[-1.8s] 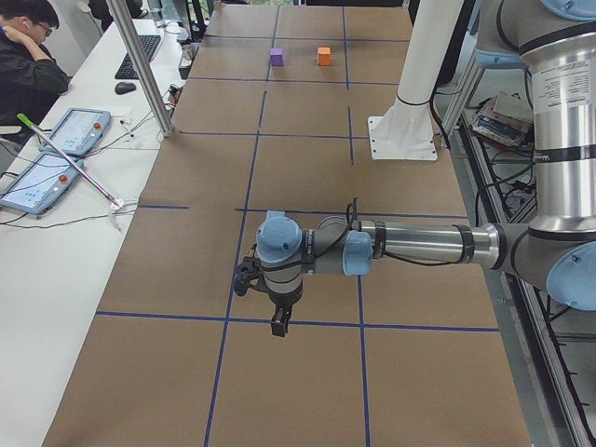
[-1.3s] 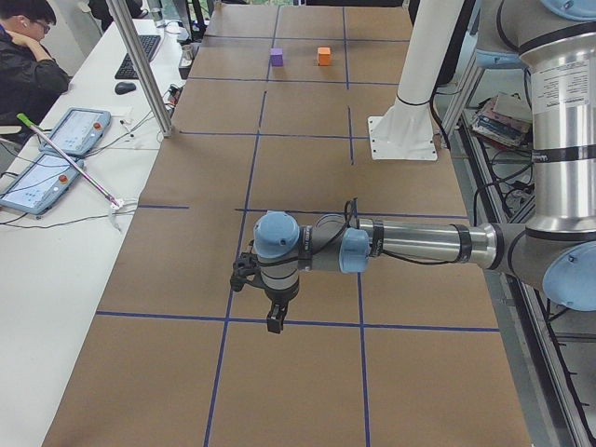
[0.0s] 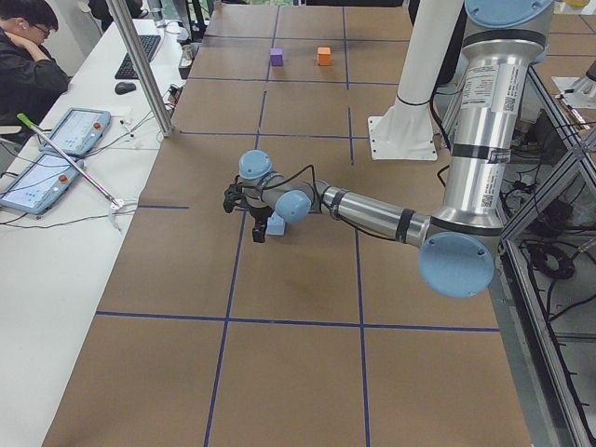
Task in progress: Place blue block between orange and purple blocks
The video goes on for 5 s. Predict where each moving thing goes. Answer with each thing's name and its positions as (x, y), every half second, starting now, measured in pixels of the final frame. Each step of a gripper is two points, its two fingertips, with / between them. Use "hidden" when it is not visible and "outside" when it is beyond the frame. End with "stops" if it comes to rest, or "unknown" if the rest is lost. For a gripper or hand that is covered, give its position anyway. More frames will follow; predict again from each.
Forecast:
light blue block: (276, 223) (276, 223) (273, 216) (270, 208) (278, 173) (288, 134) (292, 131) stops
robot's left gripper: (262, 241)/(268, 218) (273, 229)/(277, 208) (275, 234)/(279, 215) (271, 220)/(275, 207) (270, 170)/(272, 159) (290, 139)/(290, 130) (293, 138)/(293, 126) (271, 143)/(272, 126) (246, 189)/(255, 170) (237, 266)/(249, 240) (259, 304)/(269, 274)
robot's right gripper: (305, 10)/(300, 3) (305, 10)/(300, 3) (305, 10)/(300, 3) (305, 10)/(300, 3) (305, 10)/(300, 3) (305, 10)/(300, 3) (305, 10)/(300, 3) (303, 9)/(298, 2) (292, 13)/(289, 6) (282, 36)/(281, 28) (286, 81)/(287, 71)

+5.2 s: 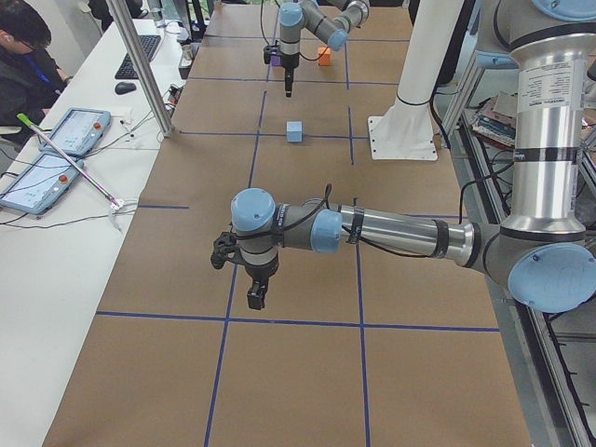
light blue block: (294, 131) (294, 131) (294, 131) (294, 131) (293, 129) (287, 102) (286, 81) (293, 72) (301, 63) (304, 59) (304, 59)
robot's right gripper: (288, 99)/(289, 87) (286, 125)/(288, 112) (290, 132)/(292, 119) (292, 138)/(293, 124) (290, 137)/(291, 127) (282, 116)/(282, 108) (287, 80)/(286, 73) (298, 63)/(297, 57) (303, 61)/(303, 54) (299, 51)/(299, 42) (299, 17)/(296, 8)

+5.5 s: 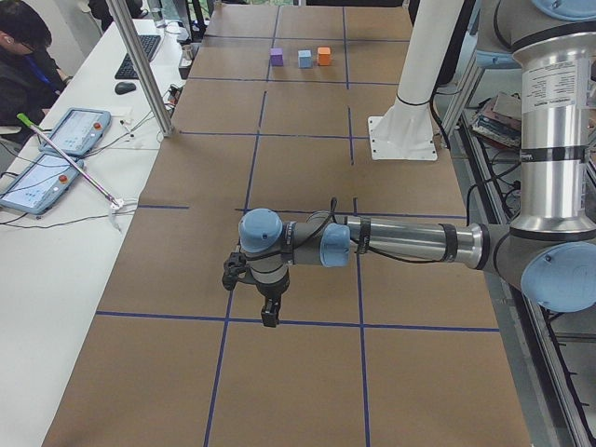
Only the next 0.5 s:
robot's left gripper: (275, 323)/(282, 291) (285, 330)/(291, 298)

